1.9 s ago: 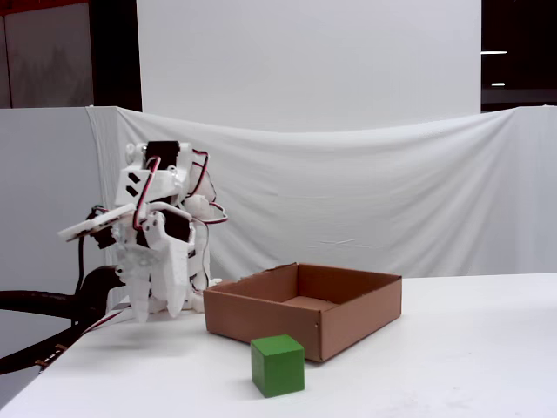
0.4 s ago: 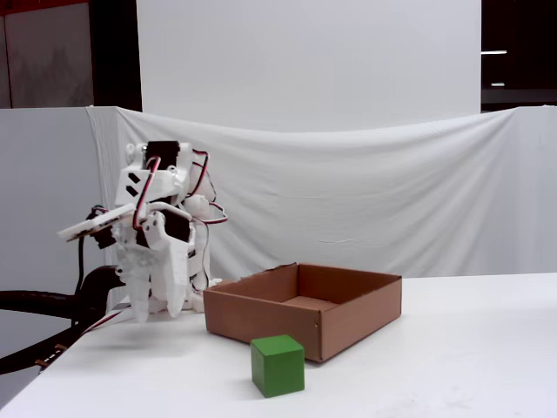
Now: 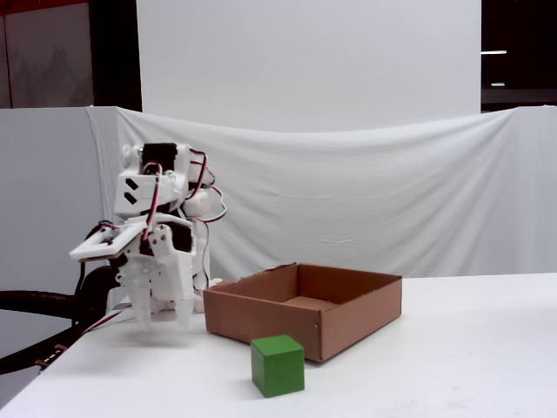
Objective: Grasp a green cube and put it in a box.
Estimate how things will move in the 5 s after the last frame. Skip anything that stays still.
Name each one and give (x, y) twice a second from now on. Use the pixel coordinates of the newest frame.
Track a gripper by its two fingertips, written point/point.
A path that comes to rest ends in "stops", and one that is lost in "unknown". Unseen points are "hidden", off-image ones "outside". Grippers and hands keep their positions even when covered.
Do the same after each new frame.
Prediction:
white robot gripper: (146, 331)/(184, 326) (138, 293)/(186, 289) (186, 299)/(257, 289) (205, 304)/(271, 293) (212, 325)/(284, 312) (227, 338)/(300, 324) (233, 346)/(306, 334) (241, 361)/(314, 348) (247, 369)/(315, 356) (252, 372)/(311, 361) (253, 372)/(306, 363)

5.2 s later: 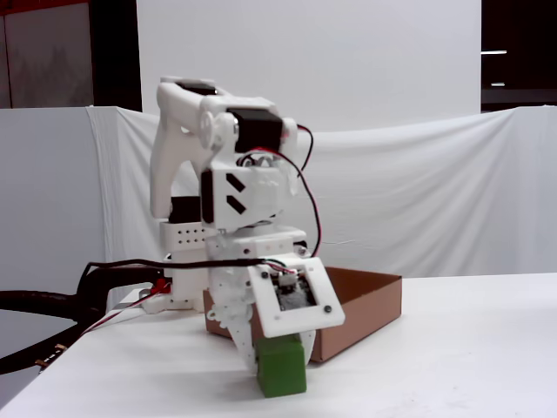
green cube: (281, 367) (282, 357) (295, 288) (328, 263) (347, 280) (343, 292) (337, 297) (331, 301) stops
white robot gripper: (254, 373)/(305, 364) (255, 363)/(306, 355) (269, 298)/(314, 281) (306, 273)/(340, 251) (326, 289)/(352, 270) (322, 300)/(346, 281) (315, 303)/(340, 285) (297, 306)/(324, 290) (239, 308)/(269, 296) (181, 310)/(215, 303) (146, 319)/(181, 313)

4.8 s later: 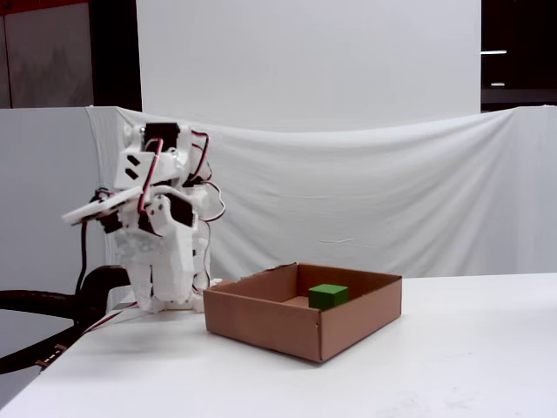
white robot gripper: (146, 312)/(182, 307) (146, 326)/(180, 320) stops

